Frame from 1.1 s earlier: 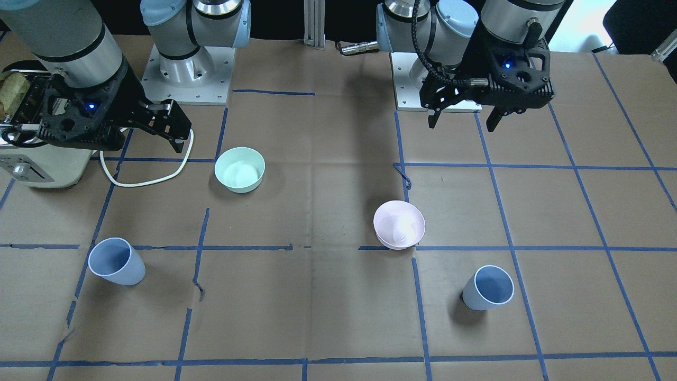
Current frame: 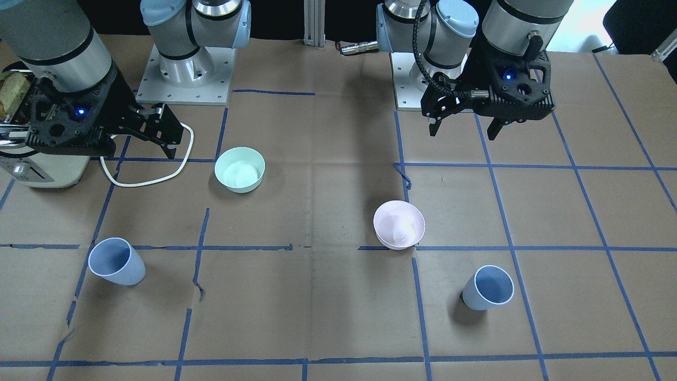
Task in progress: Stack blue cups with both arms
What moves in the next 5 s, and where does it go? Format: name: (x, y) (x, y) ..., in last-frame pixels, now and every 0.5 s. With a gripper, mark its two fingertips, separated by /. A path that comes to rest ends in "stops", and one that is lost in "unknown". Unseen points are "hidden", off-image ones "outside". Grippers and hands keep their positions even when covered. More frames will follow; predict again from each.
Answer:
light blue cup: (116, 261) (116, 261) (116, 261) (116, 261) (116, 261) (118, 259) (105, 237) (81, 206) (72, 192) (77, 195) (83, 198)
light blue cup: (488, 288) (488, 288) (488, 288) (488, 288) (488, 288) (483, 291) (432, 291) (354, 289) (314, 288) (310, 287) (307, 287)
robot's left gripper: (486, 138)/(433, 135) (507, 194)/(456, 192) (513, 263)/(466, 261) (497, 292)/(455, 291) (483, 291)/(450, 290) (470, 293)/(461, 293) (432, 302)/(430, 302) (321, 297)/(318, 297) (297, 285)/(293, 285) (311, 281)/(275, 280) (350, 251)/(300, 251)
robot's right gripper: (170, 157)/(114, 154) (107, 199)/(49, 197) (59, 231)/(0, 236) (96, 254)/(46, 259) (114, 257)/(69, 261) (107, 257)/(89, 259) (89, 250)/(87, 250) (50, 202)/(47, 202) (45, 188)/(42, 188) (46, 190)/(43, 190) (61, 196)/(58, 196)

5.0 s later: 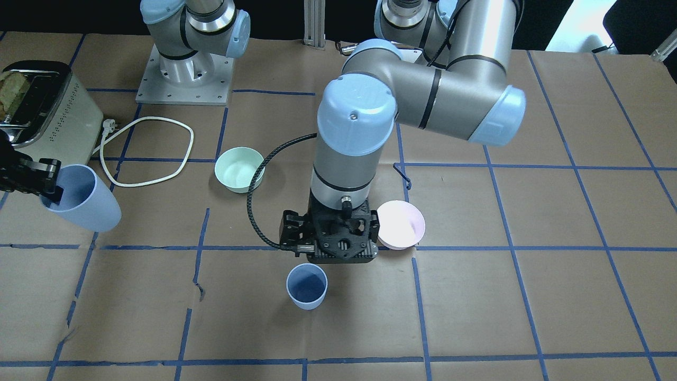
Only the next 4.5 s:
light blue cup: (83, 198) (171, 222) (260, 245) (306, 262) (310, 270) (308, 275) stops
robot's left gripper: (350, 251)/(300, 251) (437, 190)/(385, 186) (468, 124)/(416, 117) (469, 132)/(419, 126) stops
robot's right gripper: (61, 196)/(58, 196) (138, 216)/(135, 215) (253, 240)/(250, 239) (290, 254)/(287, 254) (292, 265)/(290, 264) (296, 275)/(285, 271) (281, 260)/(238, 249) (210, 197)/(158, 190) (183, 152)/(132, 145) (180, 145)/(129, 137)

